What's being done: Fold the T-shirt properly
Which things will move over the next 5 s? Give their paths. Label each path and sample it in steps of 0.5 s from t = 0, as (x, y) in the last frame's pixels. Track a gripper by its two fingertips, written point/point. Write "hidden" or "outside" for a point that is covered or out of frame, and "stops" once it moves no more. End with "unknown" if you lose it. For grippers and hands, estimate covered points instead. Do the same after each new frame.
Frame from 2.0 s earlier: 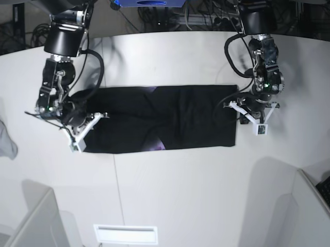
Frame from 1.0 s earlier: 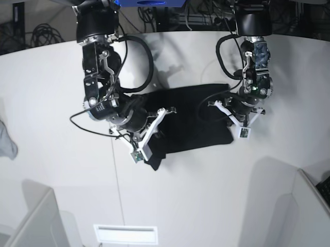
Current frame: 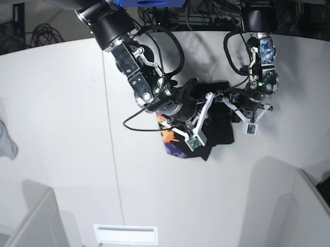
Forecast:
black T-shirt with sun print: (196, 119) (196, 119) (197, 119) (199, 119) (199, 119) (199, 118) (200, 116) (202, 114) (203, 115) stops
robot's left gripper: (231, 121)/(231, 121) (253, 112)/(253, 112) (288, 101)/(288, 101) (295, 97)/(294, 97) (294, 94)/(294, 94) (295, 94)/(295, 94) (314, 90)/(314, 90) (314, 88)/(314, 88) (314, 87)/(314, 87) (314, 87)/(314, 87) (316, 92)/(316, 92)
robot's right gripper: (212, 126)/(210, 127) (210, 129)/(209, 130) (216, 124)/(214, 125) (220, 130)/(218, 131) (217, 123)/(215, 124) (227, 123)/(206, 130) (231, 119)/(210, 125) (259, 108)/(240, 121) (221, 140)/(221, 140) (197, 123)/(197, 123) (235, 133)/(235, 133)

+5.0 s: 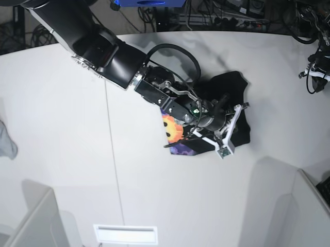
black T-shirt with sun print: (205, 115) (206, 115) (206, 115) (206, 115) (202, 116) (198, 115) (191, 114) (183, 109) (165, 105) (151, 99) (147, 96)
robot's left gripper: (316, 92)/(316, 92) (285, 102)/(285, 102) (257, 109)/(236, 113) (237, 120)/(216, 126) (221, 119)/(216, 121) (213, 118)/(210, 118) (207, 121)/(202, 120) (195, 123)/(191, 120) (175, 123)/(173, 118) (150, 116)/(150, 111) (142, 112)/(142, 106)
robot's right gripper: (235, 133)/(235, 133) (199, 135)/(199, 135) (144, 117)/(144, 117) (126, 101)/(126, 101) (88, 108)/(88, 108) (56, 94)/(56, 94) (48, 68)/(48, 68) (48, 57)/(48, 57) (40, 47)/(40, 47) (36, 41)/(36, 41) (36, 42)/(36, 42)

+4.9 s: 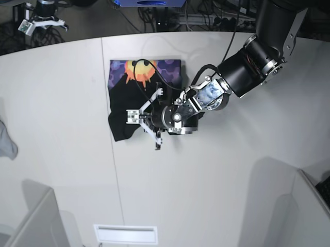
black T-shirt with sun print: (147, 98) (145, 91) (149, 91) stops
robot's left gripper: (142, 112)/(143, 106) (139, 109)/(139, 104) (141, 130)/(144, 103) (159, 177)/(148, 147) (208, 144)/(208, 144) (234, 72)/(234, 72) (231, 16)/(231, 16) outside outside (215, 2)/(215, 2) (218, 14)/(218, 14)
robot's right gripper: (36, 41)/(36, 41) (36, 43)/(36, 43) (37, 43)/(37, 43) (44, 48)/(44, 48) (36, 54)/(36, 54) (41, 50)/(41, 50) (46, 21)/(46, 21) outside outside outside (110, 5)/(110, 6)

